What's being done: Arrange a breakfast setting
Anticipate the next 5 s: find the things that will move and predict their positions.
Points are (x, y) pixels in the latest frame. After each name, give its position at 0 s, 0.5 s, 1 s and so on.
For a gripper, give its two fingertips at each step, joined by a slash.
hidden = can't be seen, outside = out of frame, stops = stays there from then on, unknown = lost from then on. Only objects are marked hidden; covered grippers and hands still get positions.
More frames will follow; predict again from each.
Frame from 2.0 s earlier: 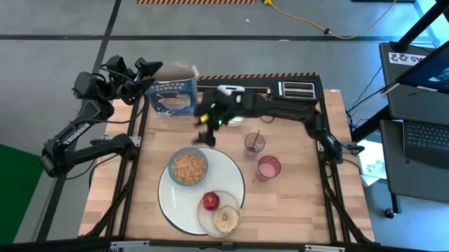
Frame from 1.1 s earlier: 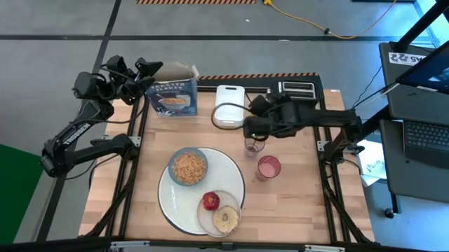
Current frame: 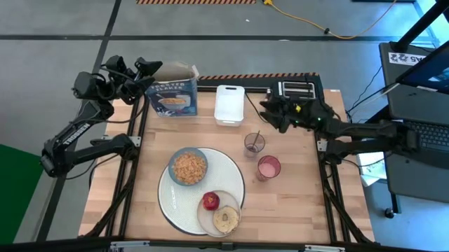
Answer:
copper spoon: (254, 141) (254, 141) (254, 141) (254, 141) (254, 141) (253, 141) (252, 141) (252, 138) (254, 125) (251, 118) (238, 128)
robot's left gripper: (162, 63)/(154, 77) (162, 64)/(154, 78) (162, 64)/(154, 78) (162, 64)/(154, 78) (176, 100)/(165, 113) (171, 121)/(152, 132) (179, 111)/(172, 127) (178, 107)/(174, 125) (177, 113)/(171, 131) (176, 115)/(170, 133) (176, 117)/(169, 134)
robot's right gripper: (260, 113)/(259, 104) (261, 121)/(264, 110) (254, 135)/(257, 123) (254, 134)/(255, 128) (254, 132)/(255, 131) (255, 132)/(255, 131) (253, 130)/(253, 130) (251, 127)/(251, 126) (254, 114)/(254, 113) (256, 99)/(256, 98) (234, 112)/(234, 112)

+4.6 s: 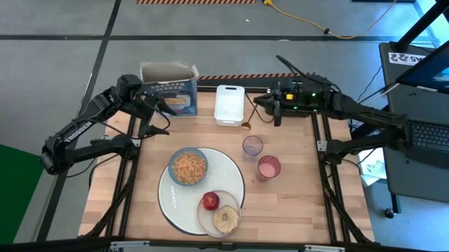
copper spoon: (250, 117) (235, 131) (228, 140) (226, 145) (225, 150) (223, 154) (220, 159) (217, 165) stops
clear purple cup: (253, 148) (253, 148) (253, 148) (253, 148) (253, 148) (253, 148) (253, 148) (253, 148) (254, 148) (260, 151) (266, 153)
robot's left gripper: (176, 116)/(170, 133) (176, 117)/(169, 134) (175, 120)/(167, 137) (173, 126)/(163, 142) (172, 128)/(162, 143) (180, 132)/(171, 149) (192, 129)/(184, 148) (193, 129)/(186, 148) (194, 125)/(189, 144) (198, 127)/(193, 146) (199, 127)/(193, 146)
robot's right gripper: (253, 102)/(253, 101) (231, 115)/(231, 114) (226, 122)/(226, 121) (222, 126)/(222, 126) (220, 131)/(220, 131) (219, 134)/(219, 133) (212, 143)/(212, 142) (208, 144)/(208, 144) (213, 150)/(214, 150) (215, 147)/(215, 147) (215, 143)/(216, 143)

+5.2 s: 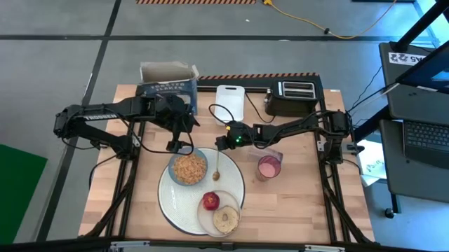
robot's left gripper: (199, 127)/(193, 145) (199, 127)/(194, 145) (199, 127)/(194, 145) (195, 130)/(191, 148) (193, 132)/(188, 150) (193, 132)/(188, 150) (193, 132)/(188, 150) (193, 132)/(188, 149) (193, 132)/(189, 149) (199, 134)/(197, 150) (204, 131)/(202, 148)
robot's right gripper: (215, 143)/(216, 143) (214, 146)/(216, 146) (209, 153)/(210, 151) (218, 173)/(218, 172) (224, 181)/(224, 181) (223, 180)/(223, 180) (221, 180)/(221, 180) (220, 179)/(220, 179) (219, 146)/(219, 145) (245, 126)/(245, 118) (258, 123)/(258, 112)

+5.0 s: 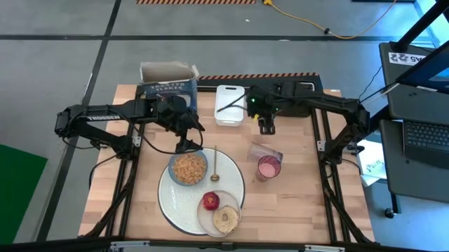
clear purple cup: (266, 153) (266, 153) (266, 153) (266, 153) (267, 154) (266, 155) (264, 155) (260, 154) (256, 151) (251, 149) (250, 149)
pink cup with drink: (268, 169) (268, 169) (268, 169) (268, 169) (269, 172) (268, 178) stops
robot's left gripper: (204, 131)/(202, 148) (204, 131)/(202, 148) (204, 131)/(203, 148) (211, 143)/(209, 158) (214, 144)/(212, 159) stops
robot's right gripper: (258, 123)/(258, 112) (271, 143)/(272, 127) (270, 151)/(269, 137) (257, 155)/(256, 140) (258, 160)/(258, 146) (258, 158)/(257, 144) (258, 161)/(257, 147) (255, 160)/(254, 146) (252, 159)/(251, 144) (246, 158)/(247, 143) (244, 158)/(244, 143)

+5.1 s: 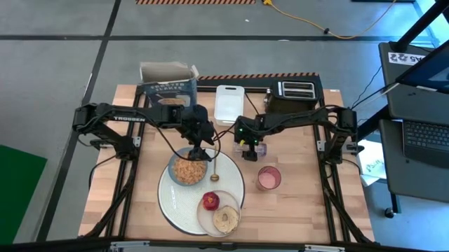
clear purple cup: (250, 149) (249, 146) (246, 139) (243, 144) (243, 143) (243, 143) (243, 143) (243, 144) (243, 144) (245, 146) (246, 148)
robot's left gripper: (214, 145)/(211, 160) (210, 132)/(209, 147) (208, 126)/(208, 141) (220, 122)/(219, 138) (231, 135)/(226, 151) (233, 138)/(229, 153) (233, 139)/(229, 154) (229, 141)/(226, 155) (231, 137)/(231, 143) (239, 140)/(239, 140) (243, 136)/(243, 136)
robot's right gripper: (244, 157)/(244, 142) (241, 152)/(242, 137) (239, 145)/(240, 129) (237, 151)/(239, 133) stops

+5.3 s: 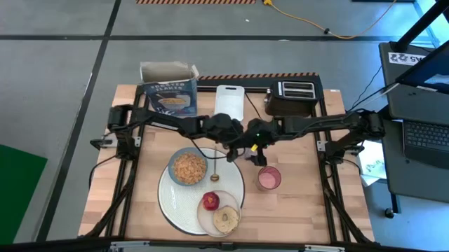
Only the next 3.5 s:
robot's left gripper: (250, 145)/(250, 145) (254, 150)/(254, 150) (256, 143)/(256, 143) stops
robot's right gripper: (245, 159)/(243, 141) (250, 164)/(246, 147) (253, 157)/(249, 141) (256, 157)/(251, 141) (252, 158)/(246, 142) (254, 157)/(249, 141) (257, 158)/(253, 141) (265, 155)/(262, 138)

